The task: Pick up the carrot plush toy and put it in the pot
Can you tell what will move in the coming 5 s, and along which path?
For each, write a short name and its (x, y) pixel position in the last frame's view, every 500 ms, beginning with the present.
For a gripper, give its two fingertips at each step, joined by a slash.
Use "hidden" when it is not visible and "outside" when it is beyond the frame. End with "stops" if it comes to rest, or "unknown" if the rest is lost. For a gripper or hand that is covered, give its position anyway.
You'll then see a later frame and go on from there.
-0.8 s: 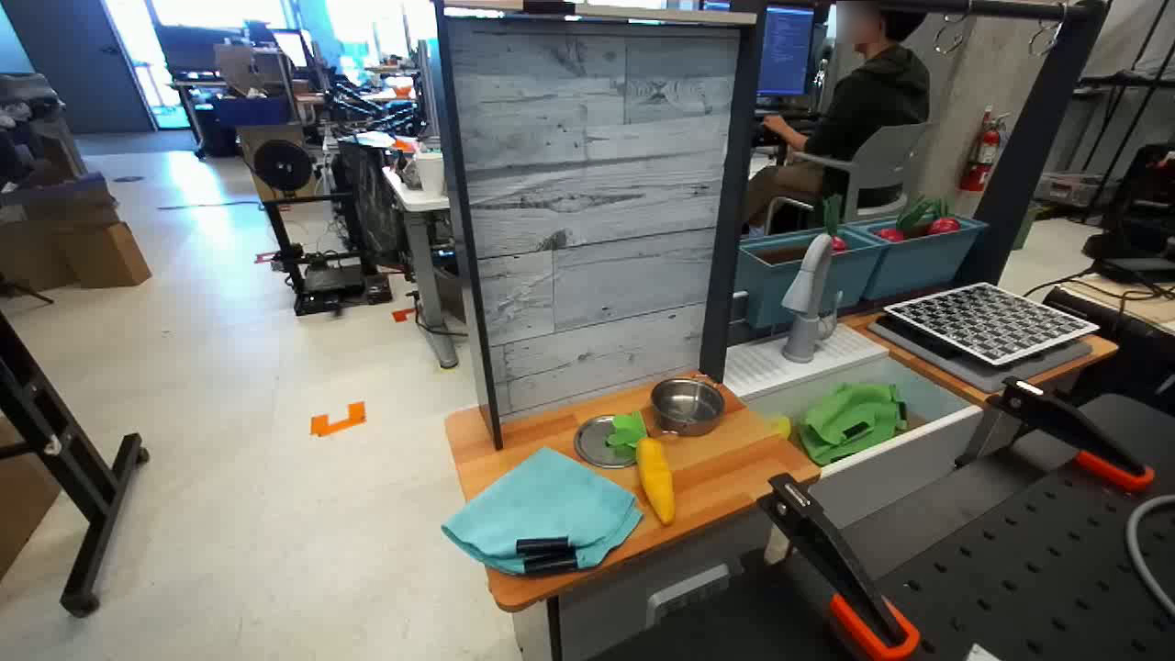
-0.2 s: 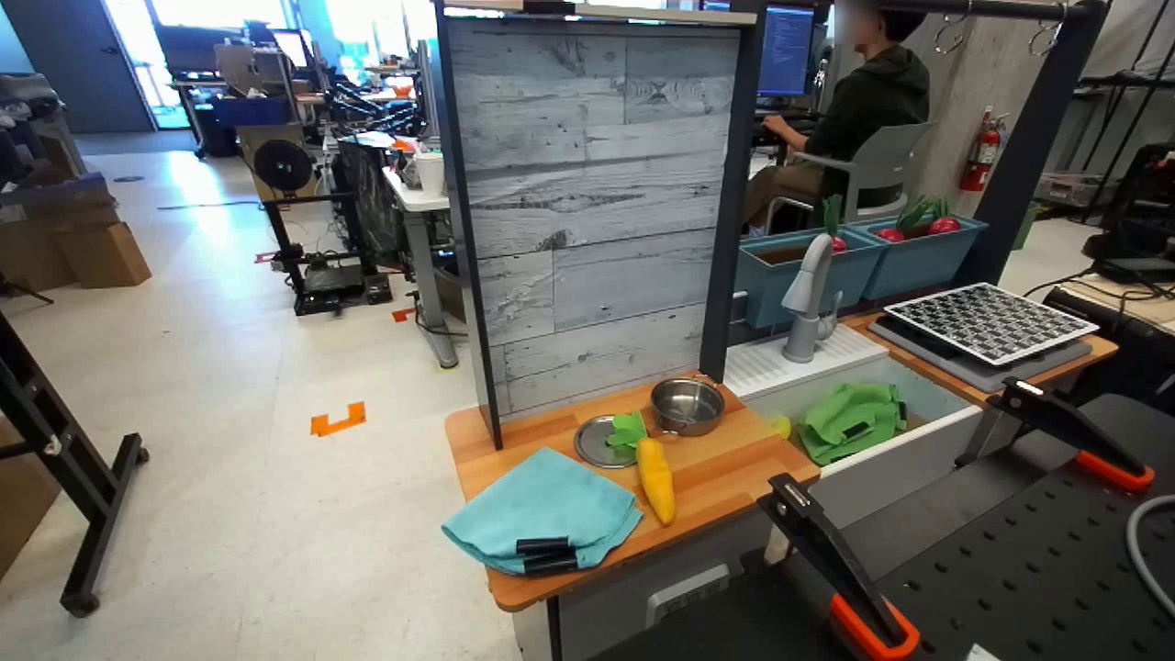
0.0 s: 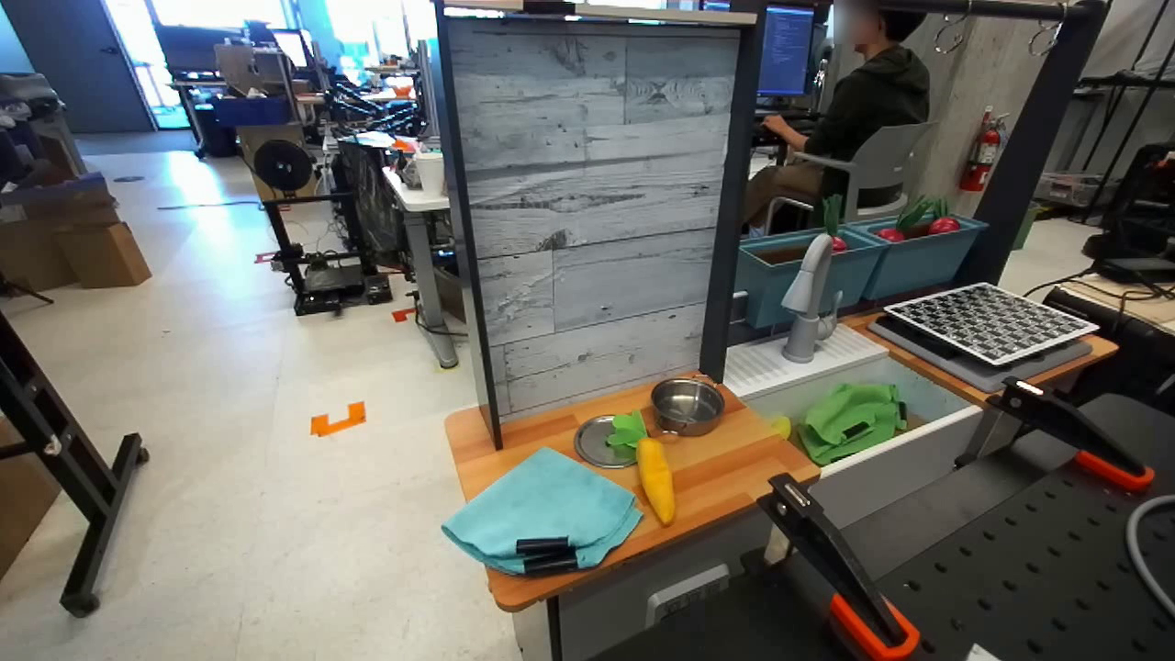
orange carrot plush toy: (648, 466) (648, 466) (648, 466) (648, 466) (648, 466) (648, 466) (648, 466) (648, 464) (648, 461) (648, 458) (671, 428)
gripper: outside outside outside (944, 130)/(842, 150) (791, 282)/(700, 300) (707, 377)/(628, 402) (684, 429)/(613, 458) (685, 442)/(617, 472) (671, 452)/(635, 468) (654, 452)/(646, 456) (671, 422)/(664, 425)

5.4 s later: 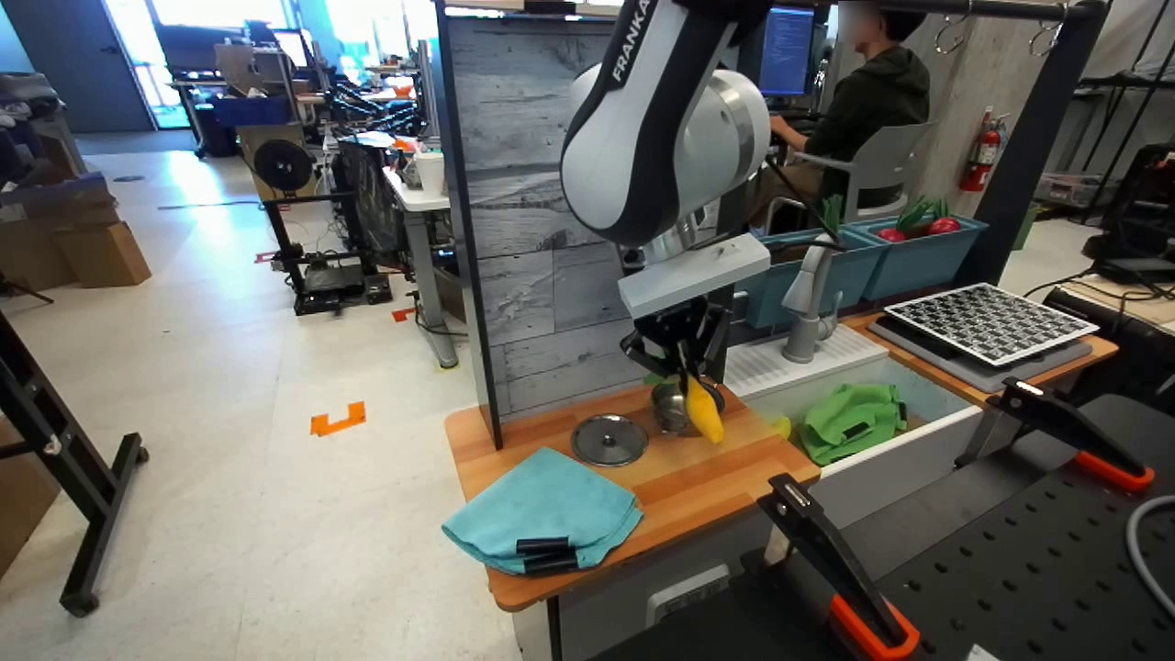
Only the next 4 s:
gripper: (697, 388)/(690, 391) (716, 368)/(709, 371) (711, 366)/(704, 369) (701, 381)/(695, 384) (702, 386)/(686, 391) (717, 375)/(668, 392) (709, 362)/(649, 382) (716, 344)/(652, 364) (725, 324)/(658, 348)

